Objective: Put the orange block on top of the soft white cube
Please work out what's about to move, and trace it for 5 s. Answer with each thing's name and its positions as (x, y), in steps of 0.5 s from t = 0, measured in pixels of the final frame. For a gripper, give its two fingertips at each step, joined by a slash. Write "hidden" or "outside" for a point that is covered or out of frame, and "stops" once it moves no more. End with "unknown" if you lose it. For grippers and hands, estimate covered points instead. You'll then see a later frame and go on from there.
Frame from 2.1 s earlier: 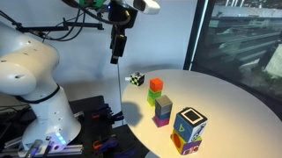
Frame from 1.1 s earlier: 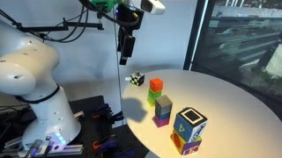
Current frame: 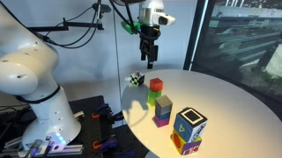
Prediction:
orange block: (156, 85) (156, 85) (156, 85) (156, 85) (156, 85) (156, 85) (157, 85) (158, 84) (159, 80) (165, 77) (172, 80)
gripper: (149, 69)/(143, 61) (156, 74)/(149, 67) (160, 79)/(152, 72) (160, 80)/(153, 74) (160, 82)/(153, 76) (159, 85)/(152, 79) (160, 88)/(154, 83) (161, 86)/(157, 83) (160, 81)/(157, 78) (166, 78)/(163, 75) (175, 79)/(171, 76)

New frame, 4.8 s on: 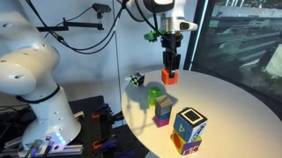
orange block: (170, 77) (177, 84) (184, 91) (191, 98) (194, 105) (195, 110) (195, 112) stops
gripper: (171, 78)/(168, 75) (179, 81)/(176, 78) (187, 92)/(184, 87) (191, 101)/(189, 95) (196, 109)/(193, 102) (197, 113)/(195, 106) (195, 115)/(193, 108) (195, 116)/(192, 108) (197, 114)/(193, 102) (195, 103)/(190, 93) (188, 86)/(182, 78)

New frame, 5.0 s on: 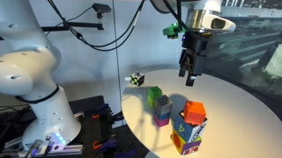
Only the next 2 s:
gripper: (188, 86)/(182, 78) (173, 70)/(165, 63) (161, 57)/(155, 52) (155, 44)/(148, 40) (153, 39)/(145, 36)

